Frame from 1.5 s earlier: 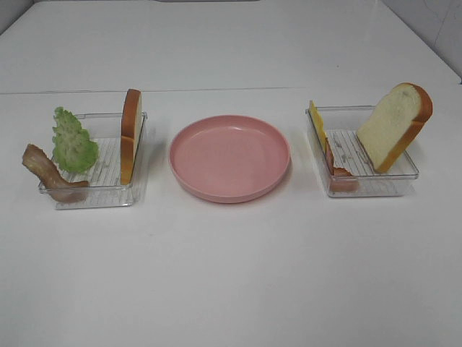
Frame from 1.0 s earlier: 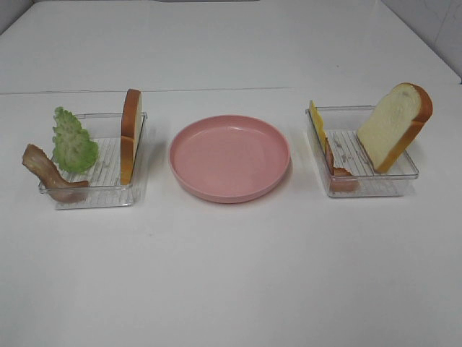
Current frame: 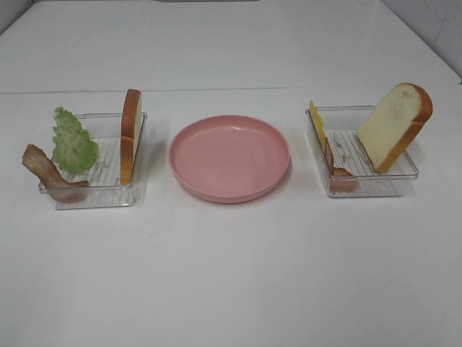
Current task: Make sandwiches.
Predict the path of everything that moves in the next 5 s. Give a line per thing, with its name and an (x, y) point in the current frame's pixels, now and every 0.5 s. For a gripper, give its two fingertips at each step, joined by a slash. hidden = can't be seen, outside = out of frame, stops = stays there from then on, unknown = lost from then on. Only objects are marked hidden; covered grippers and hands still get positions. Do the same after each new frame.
left gripper: outside outside outside outside outside (3, 30)/(20, 27) (53, 87)/(112, 88) (90, 100)/(144, 107) (99, 99)/(146, 104) (105, 108)/(148, 111) (116, 120)/(141, 122)

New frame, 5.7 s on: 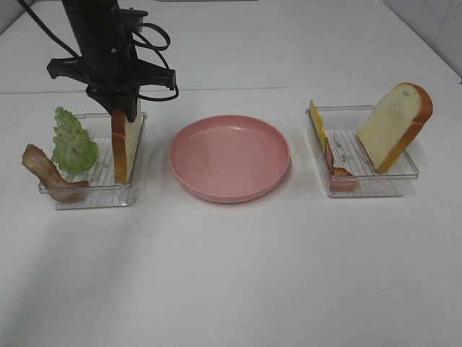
white bread slice: (126, 135) (145, 85) (201, 65) (229, 111) (237, 134) (241, 139) (241, 146) (235, 149) (231, 154) (228, 158) (227, 161)
left gripper: (114, 119)/(132, 122) (127, 68)/(145, 71) (177, 52)/(194, 48) (205, 99)/(222, 94) (212, 122)/(229, 117) (216, 126)/(233, 122) (210, 133)/(239, 122) (199, 141)/(238, 122) (169, 113)/(212, 98) (133, 77)/(180, 67) (82, 39)/(133, 34)

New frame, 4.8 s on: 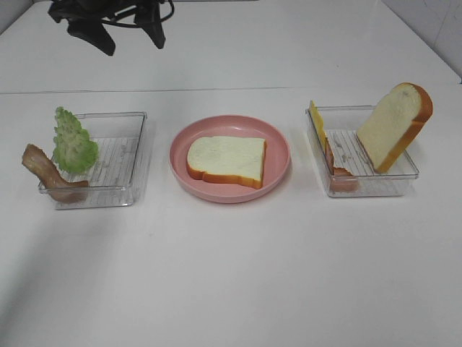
green lettuce leaf: (74, 142) (74, 142) (74, 142) (74, 142) (74, 142) (74, 142) (74, 143) (70, 143) (102, 113) (137, 81) (172, 49)
left gripper: (112, 56)/(161, 48) (66, 49)/(118, 45) (53, 81)/(104, 78) (39, 113)/(90, 112) (35, 132)/(83, 132) (38, 138)/(78, 138) (47, 138)/(68, 139) (54, 136)/(62, 138) (90, 107)/(97, 108) (128, 75)/(135, 76) (165, 44)/(173, 43)

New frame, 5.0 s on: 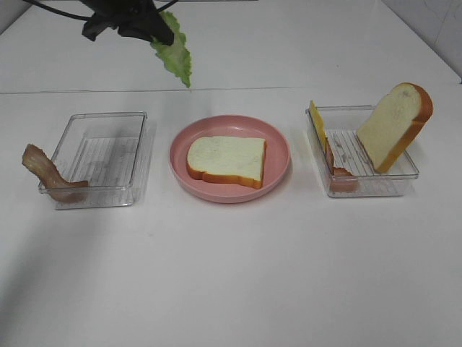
green lettuce leaf: (172, 49) (253, 89) (258, 129) (246, 143) (233, 150) (226, 153) stops
left gripper: (165, 44)/(173, 43) (250, 85)/(257, 84) (253, 125)/(260, 124) (232, 136)/(243, 137) (212, 140)/(232, 140) (172, 130)/(211, 136) (141, 83)/(185, 94) (66, 35)/(119, 39) (0, 61)/(54, 64) (0, 123)/(34, 126) (0, 146)/(48, 147)

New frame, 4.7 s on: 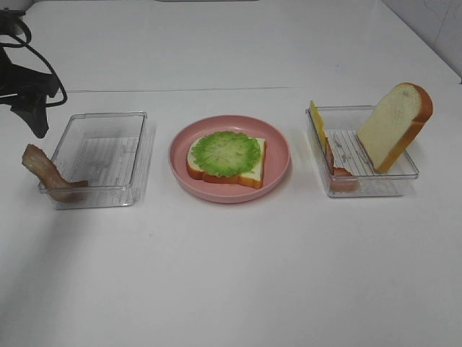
brown bacon strip: (52, 176) (52, 176) (52, 176) (53, 176) (55, 158) (91, 108) (185, 86) (246, 116) (245, 129) (233, 137) (219, 145)
left gripper: (0, 136)/(41, 138) (1, 155)/(55, 154) (20, 165)/(60, 164) (34, 168)/(54, 168) (46, 147)/(52, 148) (88, 95)/(94, 94) (177, 75)/(183, 71) (239, 106)/(245, 101) (236, 123)/(241, 119) (218, 132)/(231, 123) (199, 138)/(223, 123)

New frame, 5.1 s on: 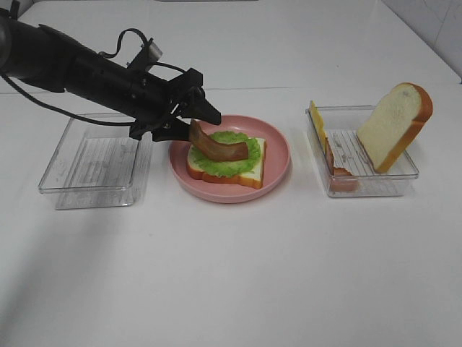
left gripper: (193, 140)/(220, 123) (146, 106)/(186, 100) (98, 72)/(152, 77) outside outside outside outside outside outside outside outside
right gripper: outside outside outside outside outside outside outside outside outside (396, 121)/(442, 134) (359, 109)/(404, 119)

